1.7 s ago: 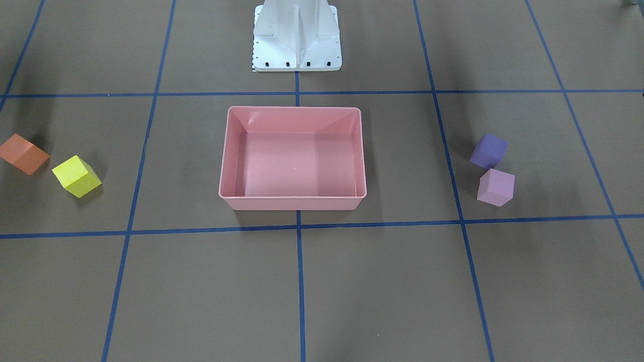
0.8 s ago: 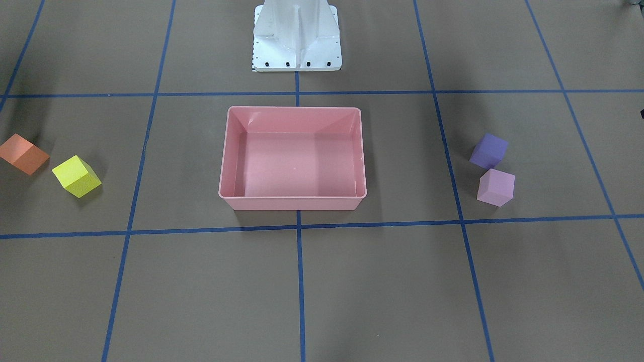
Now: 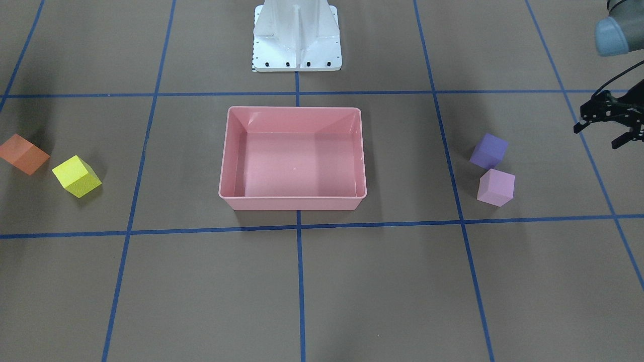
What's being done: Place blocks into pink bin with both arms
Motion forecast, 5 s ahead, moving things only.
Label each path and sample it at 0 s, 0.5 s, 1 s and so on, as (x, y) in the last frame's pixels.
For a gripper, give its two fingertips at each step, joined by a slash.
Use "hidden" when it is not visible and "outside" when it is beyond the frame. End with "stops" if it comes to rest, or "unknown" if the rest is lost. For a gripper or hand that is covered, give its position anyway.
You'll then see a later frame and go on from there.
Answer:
purple block: (489, 151) (489, 151) (489, 151) (488, 151) (483, 148) (452, 137) (371, 133) (331, 135) (323, 140) (315, 146) (312, 148)
robot's left gripper: (613, 146)/(577, 131) (559, 154)/(525, 142) (524, 156)/(491, 145) (506, 152)/(475, 141) (497, 154)/(475, 146) (468, 137)/(446, 131) (381, 127)/(357, 123) (338, 130)/(311, 127) (398, 116)/(359, 111) (536, 139)/(493, 126) (604, 157)/(562, 137)
robot's right gripper: outside outside outside outside outside outside outside outside (26, 163)/outside (70, 160)/(30, 181) (84, 164)/(45, 184)

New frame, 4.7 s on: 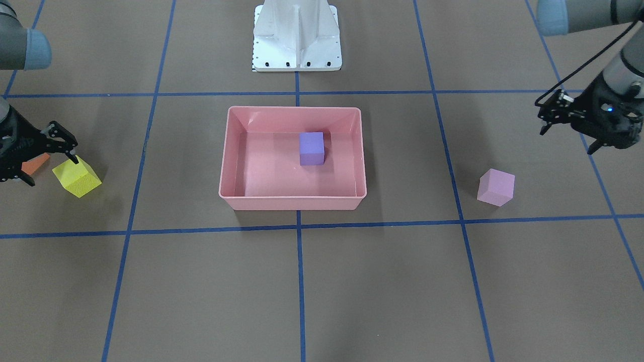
yellow block: (76, 176) (83, 176) (89, 177) (98, 176) (154, 164) (209, 152) (259, 142) (266, 157) (273, 171) stops
light pink block: (496, 187) (496, 187) (496, 187) (496, 187) (496, 187) (496, 187) (496, 187) (496, 187) (496, 187) (494, 187) (471, 172)
robot's left gripper: (582, 150)/(538, 133) (606, 157)/(564, 138) (606, 158)/(564, 138) (606, 158)/(564, 139) (603, 160)/(561, 143) (605, 181)/(563, 168) (605, 194)/(565, 183) (578, 197)/(540, 185) (531, 196)/(495, 185) (513, 193)/(479, 184) (494, 185)/(473, 179)
robot's right gripper: (75, 163)/(35, 183) (88, 164)/(50, 183) (91, 167)/(56, 185) (106, 171)/(83, 182) (156, 159)/(129, 166) (225, 140)/(200, 141) (275, 138)/(245, 138) (272, 136)/(231, 137) (205, 144)/(159, 152) (159, 150)/(113, 162) (112, 151)/(65, 166)

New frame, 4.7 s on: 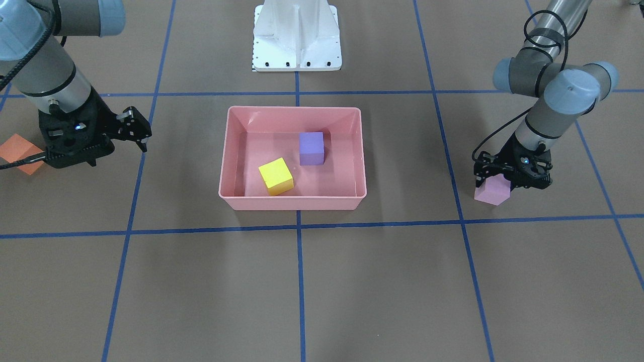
light pink block: (493, 187) (457, 163) (419, 144) (371, 166) (335, 182) stops
orange block: (23, 154) (25, 154) (26, 154) (24, 154) (23, 154) (23, 154) (23, 154) (31, 158) (46, 164) (69, 167) (143, 148)
robot's left gripper: (508, 193)/(477, 184) (483, 171)/(463, 164) (425, 144)/(403, 139) (360, 141)/(337, 138) (363, 142)/(324, 138) (403, 145)/(366, 136) (462, 151)/(425, 137) stops
robot's right gripper: (146, 151)/(99, 164) (88, 151)/(40, 167) (45, 153)/outside (8, 161)/outside outside (14, 147)/outside (27, 141)/outside (32, 142)/outside (36, 151)/(12, 167) (77, 164)/(51, 176) (164, 165)/(136, 171)

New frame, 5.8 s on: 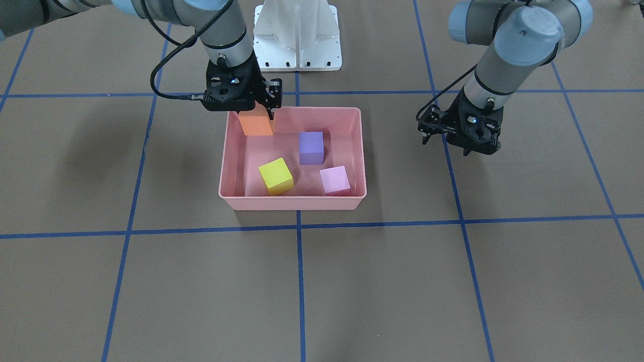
orange block: (256, 119) (255, 128) (255, 136) stops
robot's left gripper: (463, 153)/(426, 143) (463, 155)/(426, 145) (472, 155)/(435, 145) (552, 158)/(511, 146) outside/(616, 128) outside outside outside stops
robot's right gripper: (271, 122)/(245, 122) (278, 107)/(241, 107) (239, 125)/(198, 128) (113, 146)/(65, 158) outside outside stops

